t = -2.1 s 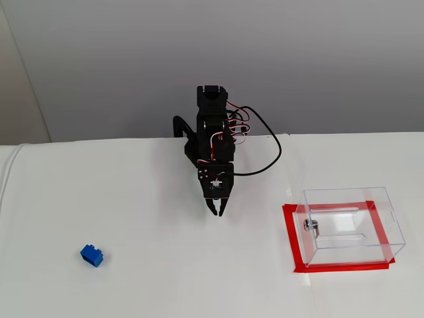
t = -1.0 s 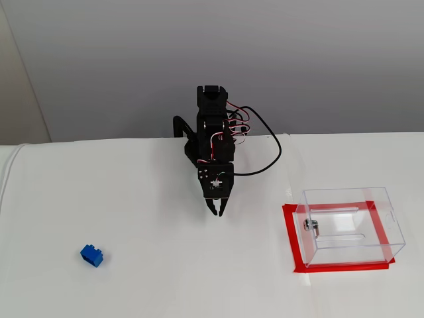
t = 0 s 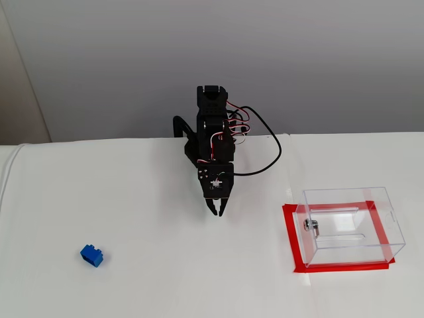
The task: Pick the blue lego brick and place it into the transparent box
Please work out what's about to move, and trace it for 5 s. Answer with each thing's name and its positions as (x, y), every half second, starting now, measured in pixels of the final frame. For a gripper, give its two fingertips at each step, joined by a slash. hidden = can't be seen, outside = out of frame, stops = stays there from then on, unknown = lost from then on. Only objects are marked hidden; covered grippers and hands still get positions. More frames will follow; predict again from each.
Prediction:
gripper: (218, 214)/(218, 214) (218, 214)/(218, 214) (218, 214)/(218, 214) (218, 214)/(218, 214) (218, 214)/(218, 214) (228, 213)/(228, 213) (238, 206)/(238, 206) (248, 206)/(248, 206) (227, 212)/(227, 212) (187, 209)/(187, 209) (148, 196)/(148, 196)

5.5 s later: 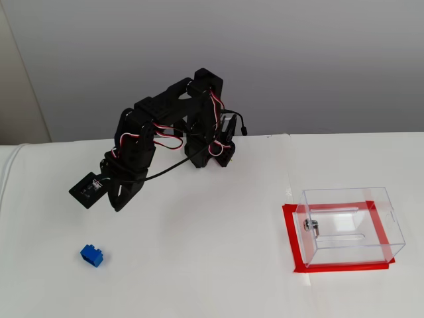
gripper: (124, 208)/(124, 208) (125, 231)/(101, 226) (127, 241)/(94, 237) (111, 232)/(80, 224) (104, 247)/(75, 237) (103, 256)/(73, 246) (111, 262)/(82, 253) (114, 262)/(85, 255) (116, 267)/(90, 261) stops

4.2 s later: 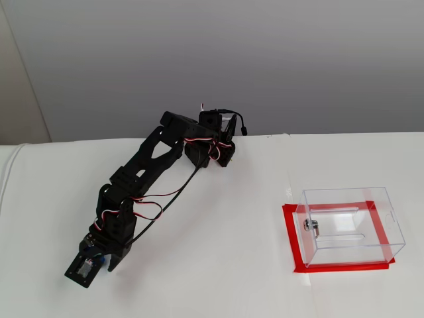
blue lego brick: (94, 256) (95, 258) (98, 260) (101, 262) (102, 263) (105, 265) (103, 261) (122, 245) (150, 224) (213, 194) (289, 169)
gripper: (116, 267)/(93, 261) (115, 266)/(92, 260) (117, 266)/(101, 262) (118, 266)/(103, 263) (118, 266)/(104, 263) (119, 267)/(107, 265) (115, 267)/(102, 264) (129, 253)/(116, 251) (162, 235)/(147, 233) (225, 205)/(212, 205) (298, 178)/(289, 181)

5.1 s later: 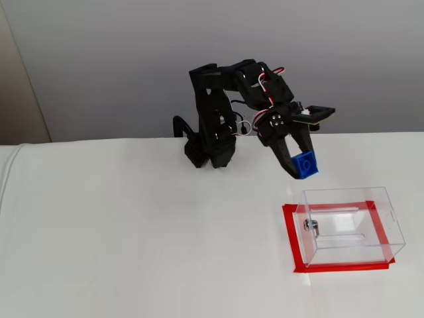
blue lego brick: (305, 165) (325, 182) (346, 198) (355, 213) (345, 227) (336, 240) (332, 245) stops
gripper: (310, 174)/(303, 178) (338, 193)/(336, 200) (358, 205)/(359, 213) (358, 205)/(358, 213) (358, 205)/(358, 219) (371, 198)/(371, 200) (357, 174)/(357, 174) (292, 169)/(291, 169) (242, 181)/(241, 181) (225, 200)/(224, 200) (219, 219)/(218, 219)

